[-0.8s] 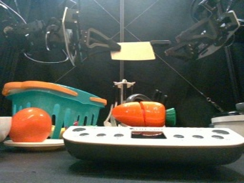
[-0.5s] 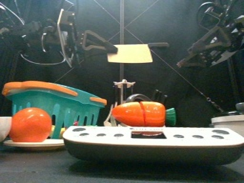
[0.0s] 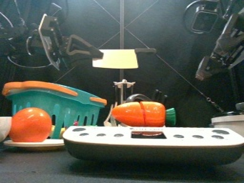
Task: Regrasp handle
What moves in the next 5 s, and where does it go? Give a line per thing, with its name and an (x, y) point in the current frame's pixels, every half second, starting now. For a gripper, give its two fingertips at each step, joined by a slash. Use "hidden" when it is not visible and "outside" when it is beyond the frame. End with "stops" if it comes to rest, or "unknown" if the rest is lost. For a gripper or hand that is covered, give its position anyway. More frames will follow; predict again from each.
toy cleaver with black handle: (119, 58) (113, 57) (113, 58) (113, 59) (113, 59) (112, 59) (112, 60) (112, 60) (112, 62) (110, 67) (109, 72)
orange toy carrot: (143, 114) (143, 114) (143, 114) (143, 114) (143, 111) (140, 97) (139, 88) (139, 95) (140, 101) (141, 96) (142, 91)
left gripper: (103, 56)/(102, 54) (97, 55)/(96, 53) (97, 56)/(96, 55) (97, 57)/(96, 55) (97, 57)/(96, 55) (97, 57)/(96, 56) (96, 57)/(96, 56) (96, 58)/(96, 56) (96, 59)/(95, 58) (96, 64)/(95, 62) (95, 68)/(94, 66)
right gripper: (200, 75)/(197, 77) (167, 94)/(162, 91) (156, 102)/(148, 101) (152, 110)/(145, 105) (151, 111)/(144, 105) (147, 96)/(144, 90) (145, 85)/(144, 80) (145, 93)/(144, 87) (145, 99)/(145, 94) (143, 92)/(149, 91) (140, 84)/(153, 87)

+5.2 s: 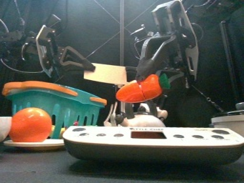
toy cleaver with black handle: (109, 74) (109, 70) (109, 65) stops
orange toy carrot: (143, 89) (147, 87) (152, 85) (151, 99) (151, 112) (153, 117) (151, 117) (139, 116) (136, 116) (134, 116) (139, 116)
left gripper: (95, 70)/(94, 68) (95, 66)/(94, 64) (95, 62)/(94, 60) stops
right gripper: (139, 81)/(154, 86) (142, 81)/(157, 85) (144, 80)/(161, 84) (141, 95)/(161, 100) (138, 110)/(161, 116) (141, 117)/(165, 121) (128, 118)/(171, 125) (132, 111)/(172, 122) (133, 98)/(172, 111) (136, 66)/(167, 84) (161, 23)/(176, 53)

